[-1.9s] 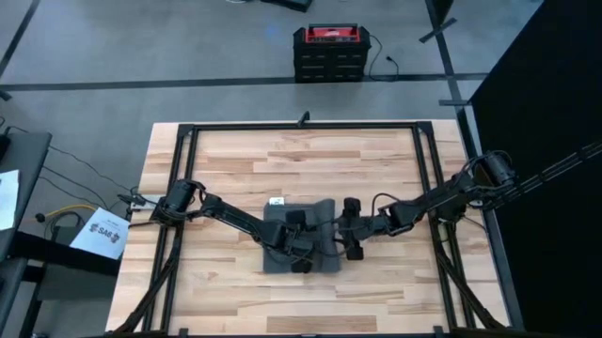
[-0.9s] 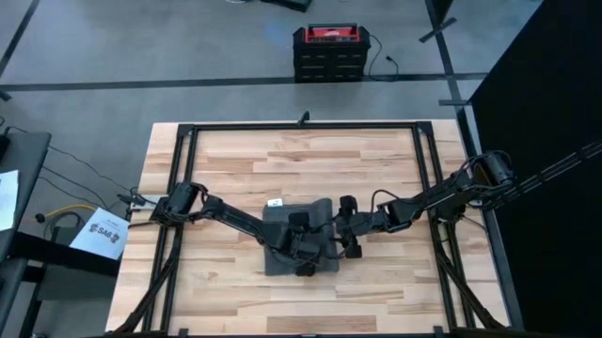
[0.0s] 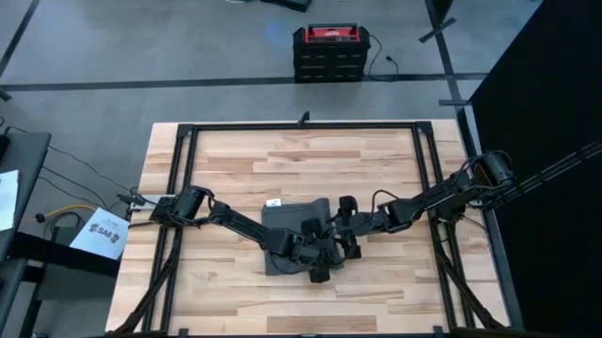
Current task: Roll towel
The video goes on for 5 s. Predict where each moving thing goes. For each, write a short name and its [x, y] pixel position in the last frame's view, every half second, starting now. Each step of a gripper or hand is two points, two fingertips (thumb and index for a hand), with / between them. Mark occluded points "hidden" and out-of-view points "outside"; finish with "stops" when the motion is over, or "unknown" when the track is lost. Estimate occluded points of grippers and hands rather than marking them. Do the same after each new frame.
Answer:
dark gray towel: [300, 238] [300, 238] [296, 237] [293, 236] [290, 236] [291, 235] [296, 231] [302, 227] [305, 223] [302, 233] [299, 246]
left gripper: [329, 246]/[328, 249] [331, 247]/[330, 250] [327, 245]/[326, 248] [322, 243]/[322, 246] [319, 241]/[319, 244] [318, 239]/[318, 242] [321, 232]/[321, 236] [321, 227]/[321, 231] [329, 213]/[329, 217] [325, 220]/[325, 223] [324, 236]/[324, 239]
right gripper: [330, 228]/[330, 232] [330, 229]/[330, 233] [326, 227]/[326, 231] [321, 226]/[322, 229] [318, 224]/[319, 228] [323, 223]/[325, 228] [340, 217]/[341, 229] [349, 206]/[351, 225] [358, 207]/[359, 217] [357, 200]/[356, 205] [342, 215]/[342, 219]

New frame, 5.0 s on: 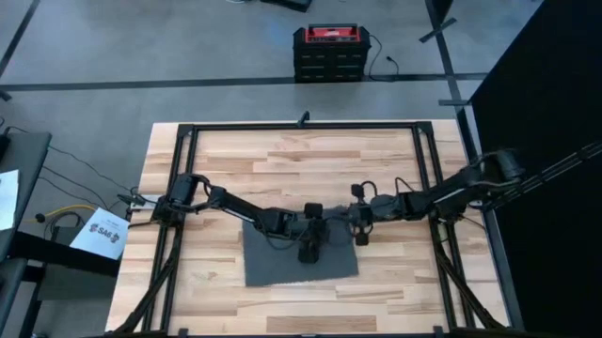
dark gray towel: [299, 246] [296, 247] [295, 249] [297, 252] [298, 253] [299, 253] [296, 252] [294, 249] [300, 243] [303, 236] [304, 232]
left gripper: [324, 236]/[324, 239] [321, 239]/[321, 243] [320, 241]/[320, 245] [322, 241]/[322, 244] [323, 240]/[323, 244] [323, 240]/[323, 244] [320, 239]/[320, 243] [317, 236]/[317, 240] [316, 235]/[316, 239] [305, 236]/[305, 240] [296, 234]/[297, 238]
right gripper: [342, 215]/[342, 219] [341, 214]/[341, 218] [340, 216]/[340, 220] [340, 223]/[341, 227] [340, 224]/[341, 229] [340, 217]/[341, 221] [346, 218]/[347, 222] [356, 230]/[357, 233] [358, 233]/[359, 237] stops

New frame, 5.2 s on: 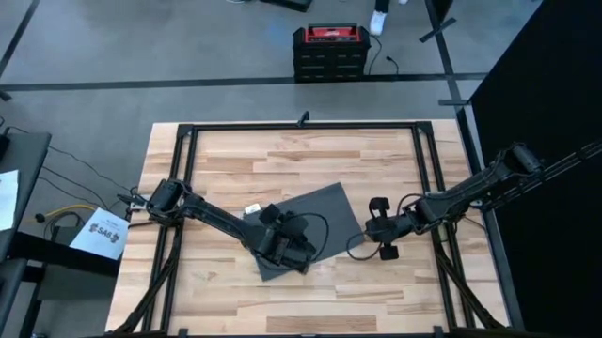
dark gray towel: [304, 232] [305, 229] [305, 216] [305, 208] [304, 209] [303, 209] [302, 209] stops
left gripper: [293, 233]/[294, 237] [285, 225]/[286, 229] [282, 218]/[283, 221] [274, 217]/[275, 220] [272, 219]/[273, 223] [295, 214]/[295, 218] [318, 212]/[318, 216] [318, 213]/[318, 216] [321, 214]/[320, 217] stops
right gripper: [362, 232]/[363, 236] [363, 233]/[364, 237] [349, 233]/[349, 237] [342, 236]/[342, 239] [346, 231]/[346, 235] [349, 209]/[349, 213] [348, 188]/[347, 192] [355, 194]/[355, 198] [356, 218]/[355, 225] [348, 220]/[344, 239] [350, 207]/[347, 220]

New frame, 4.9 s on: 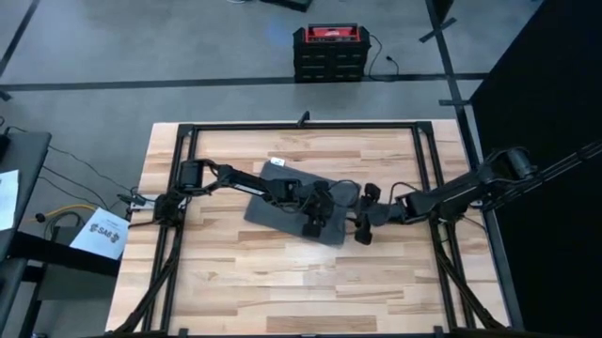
right gripper: [347, 206]/[344, 220] [362, 210]/[360, 222] [353, 207]/[351, 217] [343, 204]/[341, 211] [341, 205]/[340, 211] [351, 214]/[350, 219] [341, 207]/[340, 218] [342, 207]/[341, 213] [343, 210]/[342, 215] [343, 211]/[342, 216] [337, 206]/[336, 214]
human hand on the right: outside outside outside outside outside outside outside [469, 41]/[472, 48] [501, 95]/[504, 101] [527, 150]/[530, 157] [533, 215]/[538, 226]

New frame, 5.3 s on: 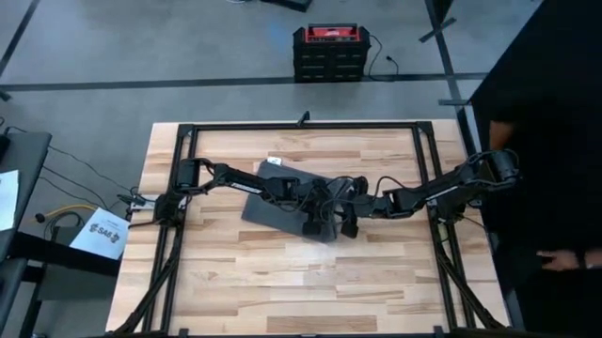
left gripper: [322, 210]/[321, 214] [310, 206]/[309, 209] [312, 215]/[311, 219] [313, 224]/[313, 228] stops
right gripper: [334, 203]/[333, 213] [331, 197]/[330, 208] [328, 198]/[327, 207] [325, 199]/[324, 205] [326, 189]/[325, 195] [327, 176]/[326, 181] [336, 169]/[334, 179] [334, 170]/[332, 180] [326, 172]/[325, 180] stops
human hand on the right: [537, 253]/[543, 267] [513, 311]/[515, 327] outside outside outside outside outside outside outside outside outside

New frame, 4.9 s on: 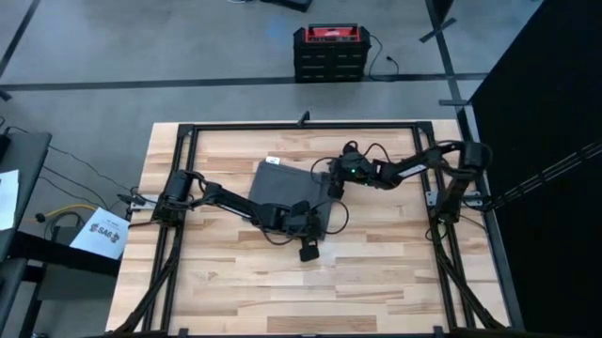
left gripper: [313, 226]/[313, 230] [312, 227]/[312, 231] [313, 228]/[313, 232] [311, 221]/[311, 224] [307, 207]/[307, 210] [307, 199]/[306, 203] [309, 199]/[308, 203] [311, 200]/[310, 203] stops
right gripper: [327, 170]/[325, 179] [322, 168]/[320, 179] [323, 167]/[320, 177] [330, 178]/[328, 190] [337, 200]/[336, 212] [337, 205]/[336, 218] [337, 204]/[336, 218] [337, 204]/[336, 218] [335, 199]/[333, 213] [331, 196]/[331, 210] [337, 197]/[336, 212]

